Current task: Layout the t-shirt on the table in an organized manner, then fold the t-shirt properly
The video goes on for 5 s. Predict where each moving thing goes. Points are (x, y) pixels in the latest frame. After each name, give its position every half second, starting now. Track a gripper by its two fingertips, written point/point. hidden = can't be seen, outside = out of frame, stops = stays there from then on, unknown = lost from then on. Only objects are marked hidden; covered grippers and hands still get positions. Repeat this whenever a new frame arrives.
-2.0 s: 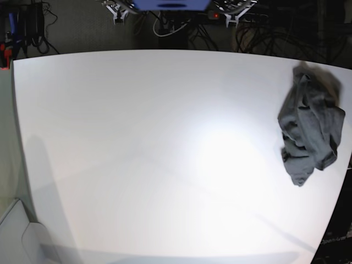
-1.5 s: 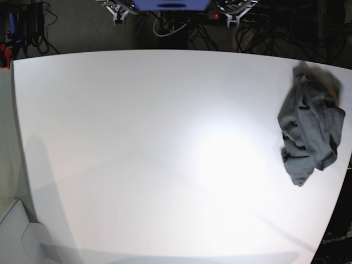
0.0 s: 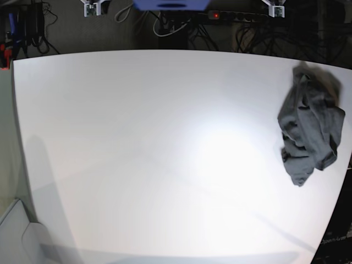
grey t-shirt: (310, 128) (310, 128) (310, 128) (310, 128) (310, 128) (310, 128) (310, 130) (304, 143) (262, 168) (215, 198) (229, 201)
robot's left gripper: (257, 8)/(257, 8) (266, 21)/(266, 21) (323, 60)/(308, 61) (351, 100)/(338, 105) (351, 127)/(334, 137) (339, 117)/(325, 128) (323, 123)/(309, 132) (332, 158)/(331, 159) (266, 205)/(265, 205) outside outside
robot's right gripper: (107, 12)/(106, 12) (100, 23)/(98, 24) (102, 27)/(95, 28) (103, 27)/(95, 28) (102, 27)/(95, 28) (102, 28)/(94, 29) (101, 29)/(94, 30) (101, 31)/(94, 32) (109, 36)/(102, 38) stops

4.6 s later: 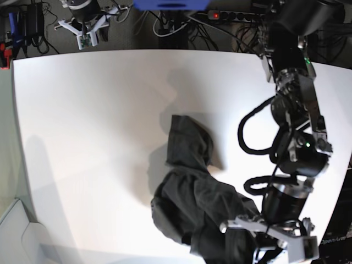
grey t-shirt: (205, 205) (235, 200) (238, 196) (231, 185) (190, 156) (189, 156) (189, 156) (189, 156) (189, 156) (192, 153) (196, 148)
robot's left gripper: outside outside outside (189, 243)/(188, 243) (187, 242)/(141, 228) (264, 171)/(229, 168) (291, 149)/(261, 157) (274, 136)/(245, 145) (268, 134)/(241, 143) (267, 134)/(239, 143) (252, 127)/(251, 127)
robot's right gripper: (109, 39)/(102, 40) (108, 39)/(101, 40) (108, 39)/(101, 40) (109, 37)/(101, 39) (112, 34)/(105, 35) (113, 40)/(106, 41) (117, 41)/(110, 43) (117, 44)/(110, 45) stops

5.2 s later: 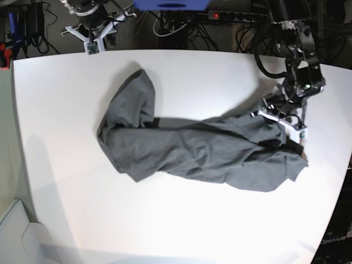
grey t-shirt: (197, 146) (215, 127) (223, 120) (223, 120) (223, 120) (223, 120) (223, 120) (223, 120) (222, 123) (222, 128) (221, 132)
robot's left gripper: (266, 121)/(265, 121) (293, 95)/(292, 95) (298, 92)/(284, 94) (325, 91)/(305, 99) (342, 109)/(326, 121) (333, 105)/(320, 118) (333, 120)/(321, 134) (320, 133)/(317, 136) (327, 181)/(326, 181) (308, 230)/(307, 230) (285, 246)/(271, 253)
robot's right gripper: (116, 44)/(109, 46) (116, 45)/(109, 47) (116, 47)/(109, 48) (116, 47)/(109, 49) (116, 52)/(109, 53) (116, 50)/(109, 51) (116, 50)/(109, 51) (114, 50)/(107, 52) stops

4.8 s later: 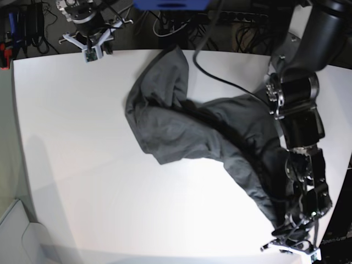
grey t-shirt: (221, 131) (221, 133) (221, 133) (221, 133) (225, 130) (229, 128) (229, 128) (229, 129) (224, 133) (203, 150) (197, 152)
robot's left gripper: (283, 249)/(283, 249) (294, 227)/(264, 240) (297, 141)/(268, 153) (299, 122)/(270, 132) (311, 108)/(283, 116) (318, 109)/(289, 117) (318, 109)/(289, 117) (316, 110)/(288, 118) (316, 109)/(288, 117) (316, 106)/(288, 115) (316, 106)/(288, 114)
robot's right gripper: (113, 51)/(106, 53) (113, 52)/(106, 54) (113, 56)/(106, 58) (111, 75)/(103, 77) (119, 116)/(112, 119) (153, 141)/(145, 146) (166, 146)/(155, 154) (173, 136)/(162, 143) (159, 159)/(158, 160) (98, 218)/(98, 218) (96, 211)/(86, 215)

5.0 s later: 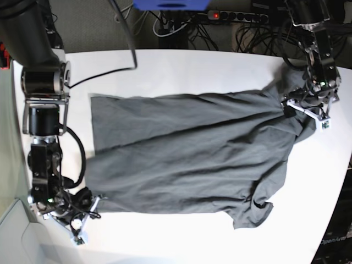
grey t-shirt: (197, 152) (197, 152) (197, 152) (197, 152) (197, 152) (197, 152) (196, 148) (190, 144) (182, 140) (175, 137) (175, 137)
robot's left gripper: (316, 106)/(288, 114) (319, 117)/(290, 125) (317, 118)/(287, 125) (320, 121)/(289, 128) (331, 108)/(302, 117) (331, 107)/(302, 113) (329, 97)/(300, 103) (327, 90)/(299, 95) (325, 92)/(297, 98) (319, 96)/(297, 107) (322, 93)/(298, 103)
robot's right gripper: (96, 211)/(86, 215) (101, 172)/(84, 178) (100, 115)/(84, 121) (99, 106)/(82, 112) (103, 104)/(87, 110) (107, 98)/(91, 103) (101, 95)/(100, 95) (62, 92)/(61, 92) (51, 86)/(49, 86) (55, 83)/(54, 83) (58, 82)/(56, 82)

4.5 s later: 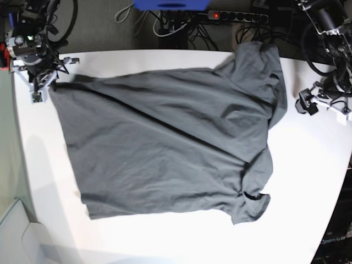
grey t-shirt: (175, 137) (175, 137) (173, 135) (170, 133) (169, 132) stops
robot's left gripper: (319, 96)/(297, 108) (322, 93)/(298, 103) (329, 101)/(326, 102) (336, 102)/(332, 103) (341, 102)/(326, 107) (318, 105)/(300, 107) (273, 101)/(265, 100) (269, 92)/(262, 92) (271, 94)/(264, 93) (276, 92)/(269, 92) (283, 88)/(276, 88)
robot's right gripper: (55, 82)/(54, 83) (58, 82)/(56, 82) (50, 71)/(49, 71) (51, 68)/(49, 68) (53, 67)/(47, 68) (54, 75)/(43, 75) (51, 100)/(41, 101) (109, 145)/(98, 150) (162, 165)/(146, 175) (196, 179)/(180, 187) (201, 152)/(187, 158)

